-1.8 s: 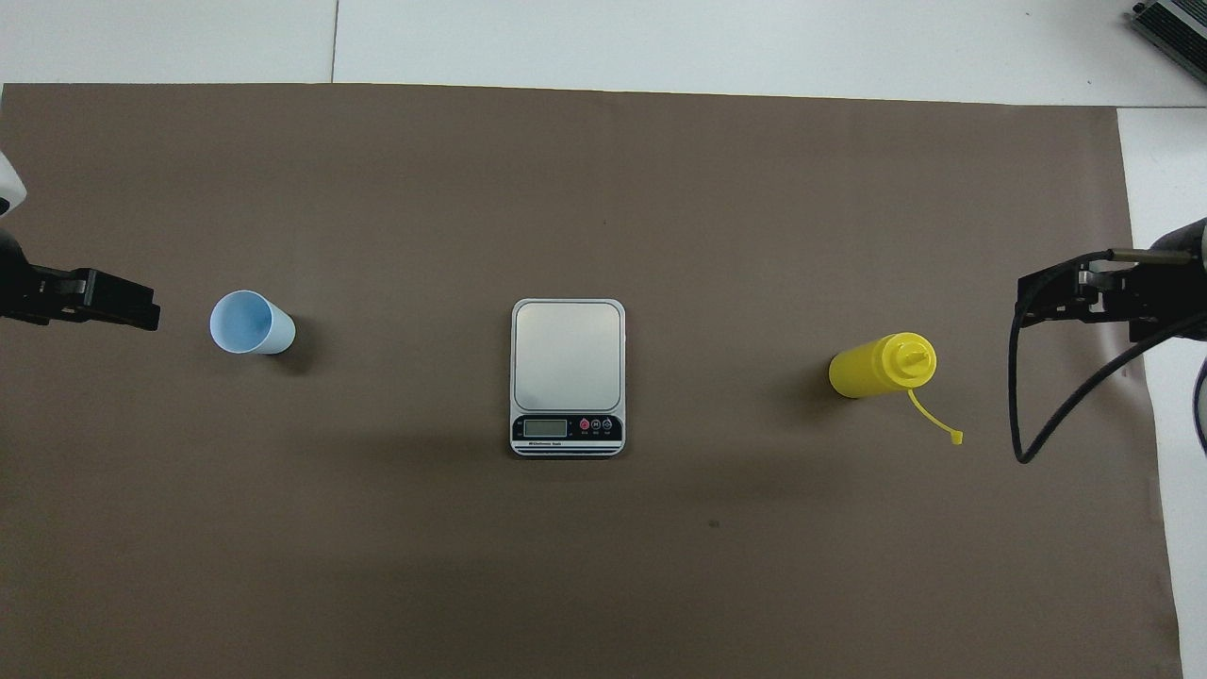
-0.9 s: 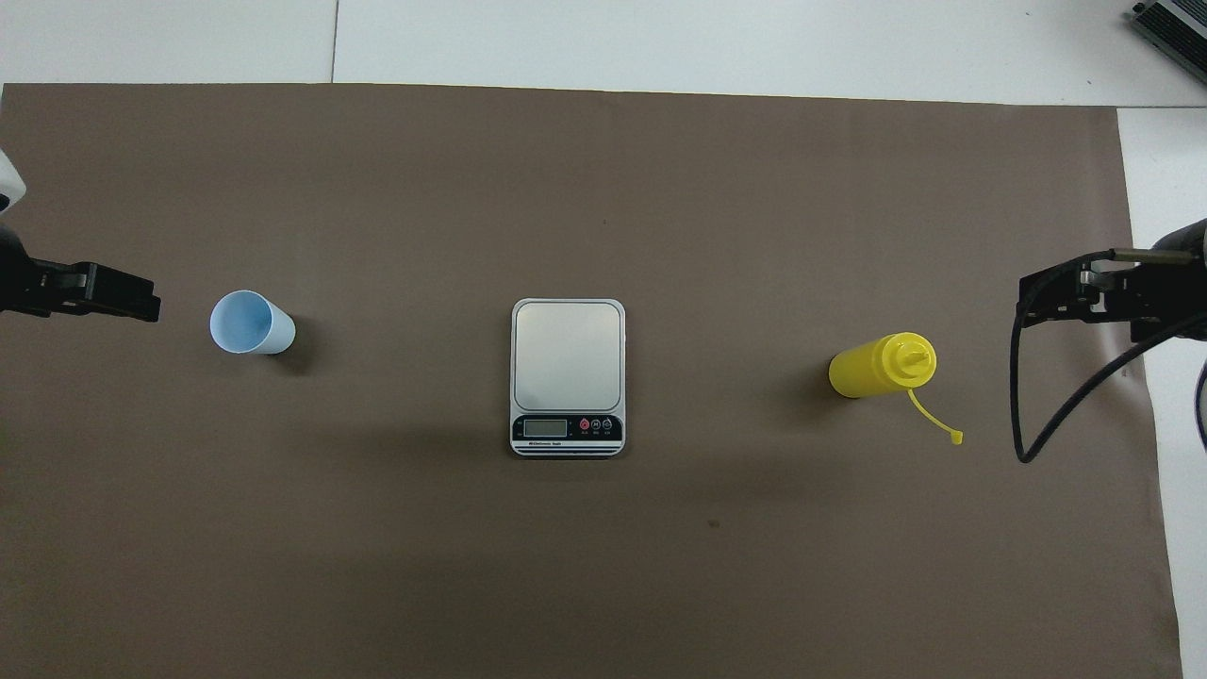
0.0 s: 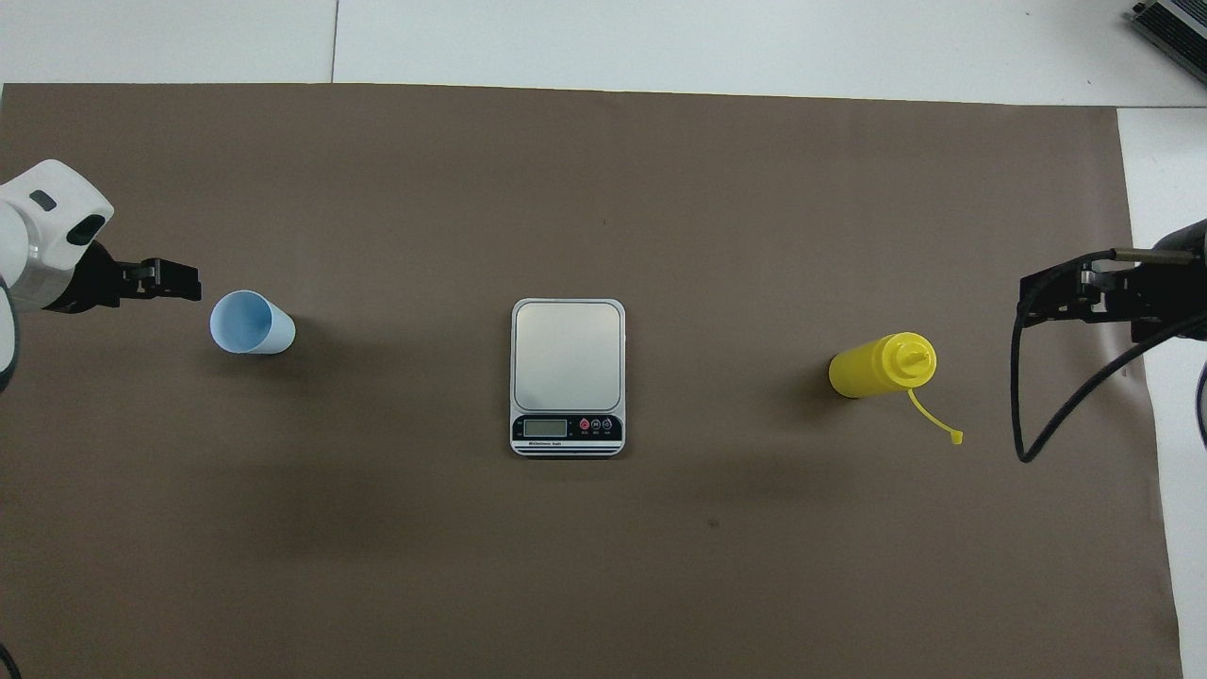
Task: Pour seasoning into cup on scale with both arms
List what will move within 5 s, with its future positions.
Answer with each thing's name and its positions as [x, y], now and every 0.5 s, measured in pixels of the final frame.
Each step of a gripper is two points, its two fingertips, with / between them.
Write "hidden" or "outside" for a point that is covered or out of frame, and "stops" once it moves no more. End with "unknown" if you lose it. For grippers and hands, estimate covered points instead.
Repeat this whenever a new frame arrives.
light blue cup: [251, 324] [251, 324] [251, 324] [247, 299] [244, 271] [418, 274] [529, 311] [565, 328] stops
robot's left gripper: [188, 288]/[110, 295] [236, 306]/[165, 321] [251, 318]/[184, 333] [231, 322]/[217, 325] [215, 272]/[213, 273] [385, 269]/[383, 269] [524, 323]/[521, 323] [532, 326]/[530, 327] [536, 328]/[531, 328] [535, 307]/[471, 315] [371, 287]/[283, 286]

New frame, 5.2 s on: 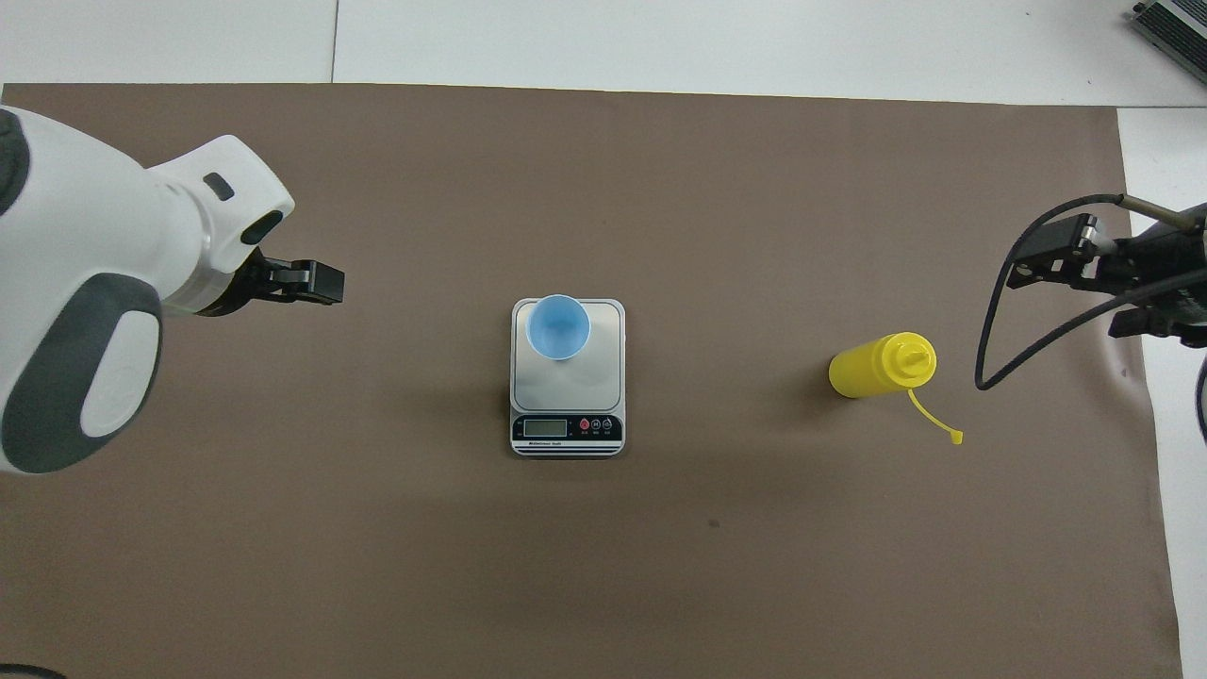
yellow squeeze bottle: [881, 366] [881, 366] [881, 366] [881, 366] [881, 366] [881, 366] [881, 366] [876, 357] [854, 308] [740, 250] [667, 252]
robot's left gripper: [324, 290]/[232, 287] [219, 303]/[113, 299] [185, 311]/[77, 304] [171, 312]/[63, 304] [164, 312]/[56, 305] [154, 312]/[45, 306] stops
robot's right gripper: [1114, 322]/[1017, 278] [1072, 332]/[1015, 254] [1038, 357]/[1005, 276] [994, 360]/[969, 288] [930, 371]/[910, 307] [900, 400]/[880, 334] [888, 398]/[870, 331] [872, 386]/[862, 338] [843, 339]/[839, 289] [734, 279]/[736, 238] [686, 277]/[682, 236]

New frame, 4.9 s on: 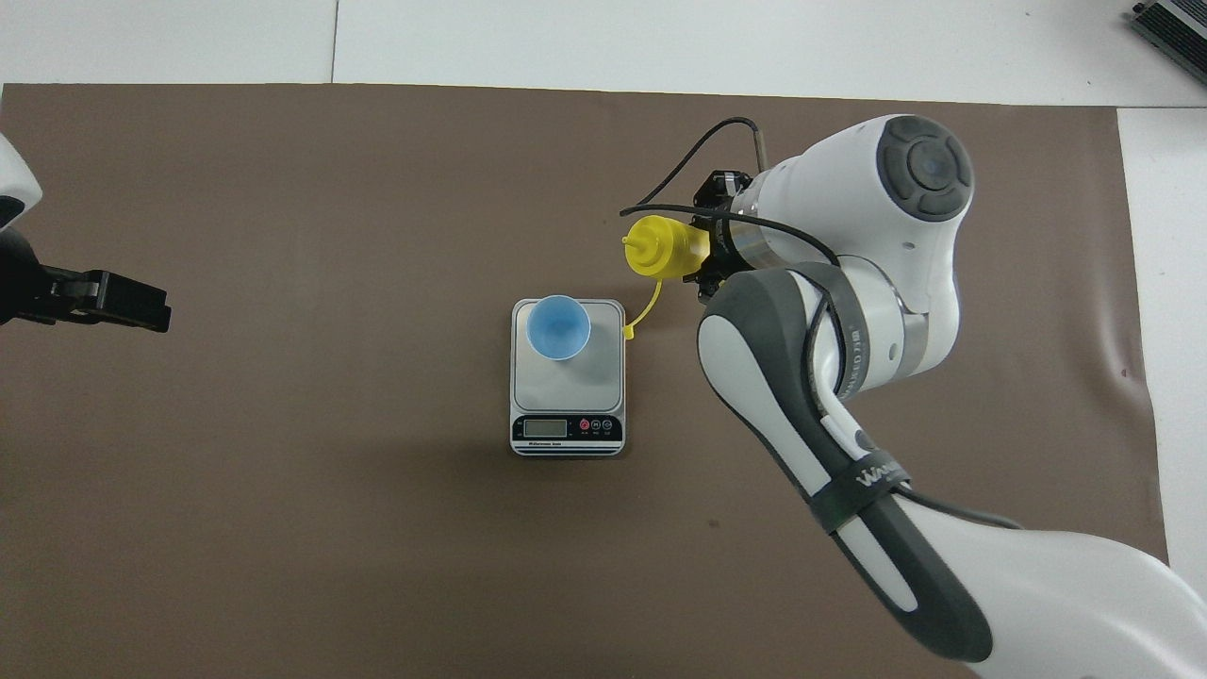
yellow squeeze bottle: [670, 247] [652, 280] [689, 267] [699, 259] [704, 254] [700, 260] [700, 263] [693, 268] [694, 268] [696, 268] [692, 255]
robot's right gripper: [693, 275]/[690, 233] [686, 294]/[675, 254] [686, 291]/[671, 252] [697, 276]/[678, 238] [704, 273]/[683, 236] [700, 284]/[678, 247] [699, 289]/[677, 252] [690, 290]/[671, 252] [692, 289]/[673, 251] [690, 292]/[675, 252] [743, 279]/[743, 232]

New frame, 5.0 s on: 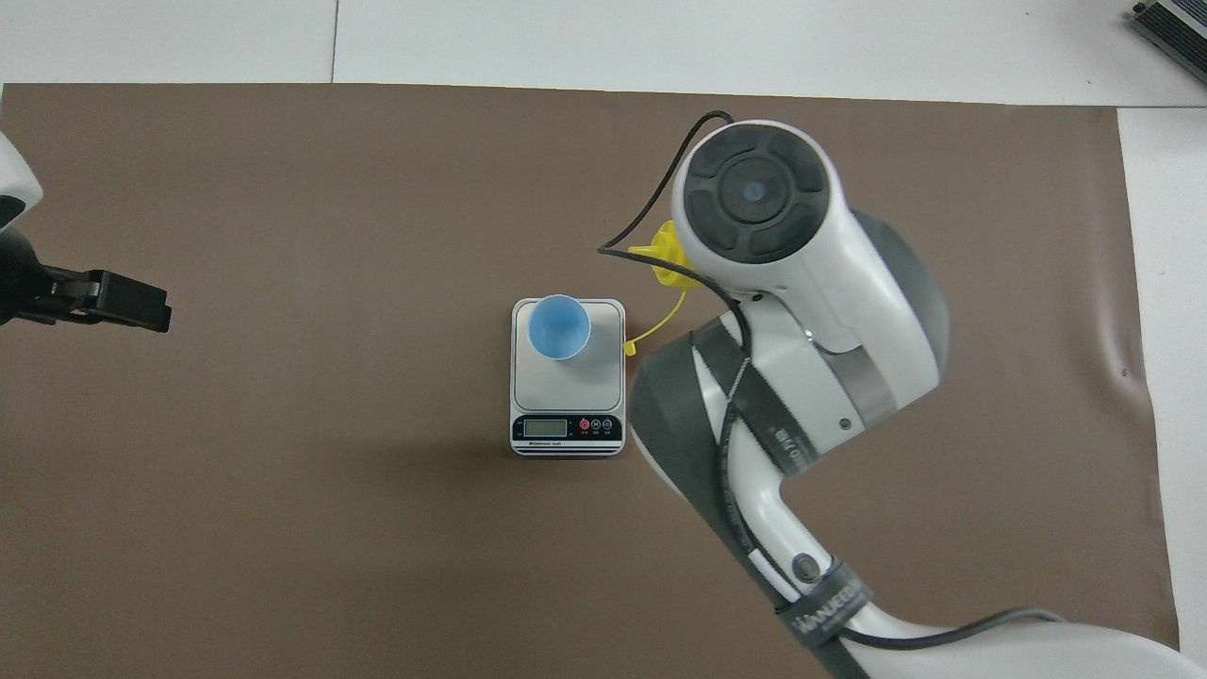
yellow squeeze bottle: [692, 255] [795, 227] [867, 244] [890, 291] [927, 338] [941, 385] [950, 401] [946, 396] [947, 388] stops
robot's right gripper: [744, 279]/[744, 231] [811, 266]/[815, 217] [862, 282]/[863, 234] [879, 324]/[873, 279] [919, 364]/[912, 322] [929, 400]/[916, 362] [949, 418]/[933, 384] [960, 418]/[936, 371] [990, 412]/[958, 354] [1041, 400]/[991, 343] [1059, 368]/[978, 331]

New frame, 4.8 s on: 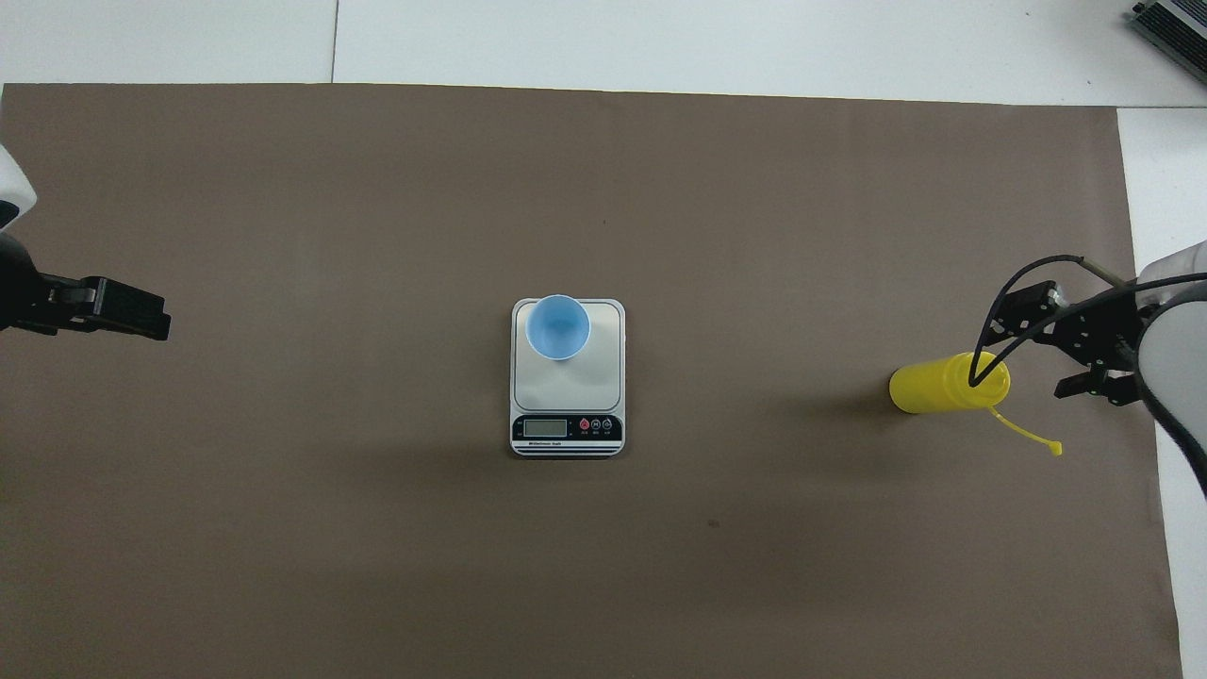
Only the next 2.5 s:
robot's right gripper: [1057, 385]/[989, 338] [1049, 343]/[963, 311] [1093, 308]/[996, 275] [1140, 312]/[1029, 291] [1127, 316]/[1017, 309] [1116, 322]/[1006, 317]

